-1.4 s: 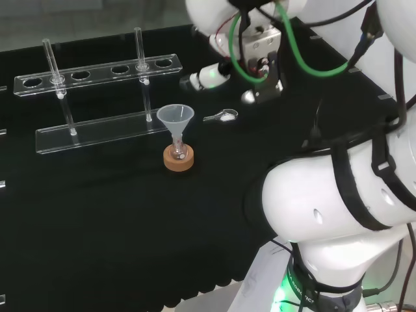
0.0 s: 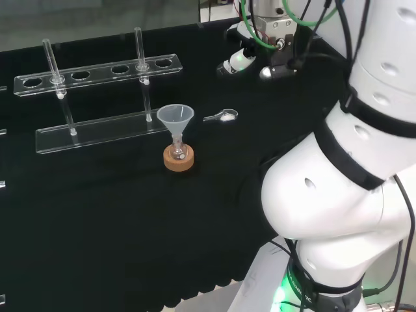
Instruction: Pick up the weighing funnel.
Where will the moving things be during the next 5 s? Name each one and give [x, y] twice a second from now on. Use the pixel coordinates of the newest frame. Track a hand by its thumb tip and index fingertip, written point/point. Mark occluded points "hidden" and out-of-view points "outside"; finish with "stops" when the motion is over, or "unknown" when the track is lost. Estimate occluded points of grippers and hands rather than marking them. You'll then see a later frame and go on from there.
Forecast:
five-fingered robot hand: [220, 71]/[228, 36] [222, 89]/[227, 57] [223, 105]/[227, 77] [222, 115]/[226, 87] [224, 122]/[226, 96] [224, 123]/[225, 100] [223, 125]/[224, 104] [224, 126]/[225, 106] [224, 126]/[225, 107] stops

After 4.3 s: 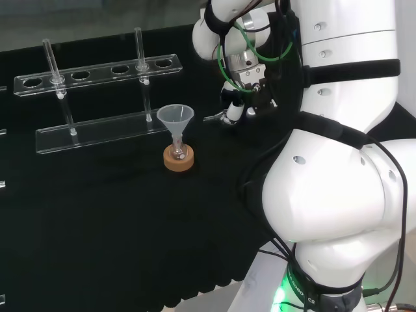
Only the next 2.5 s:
glass weighing funnel with white powder: [222, 116] [222, 116] [222, 116] [222, 115] [224, 107] [225, 94]
five-fingered robot hand: [224, 126]/[226, 107] [224, 126]/[226, 108] [224, 126]/[227, 109] [224, 125]/[227, 109] [227, 116]/[229, 101] [228, 104]/[230, 88]

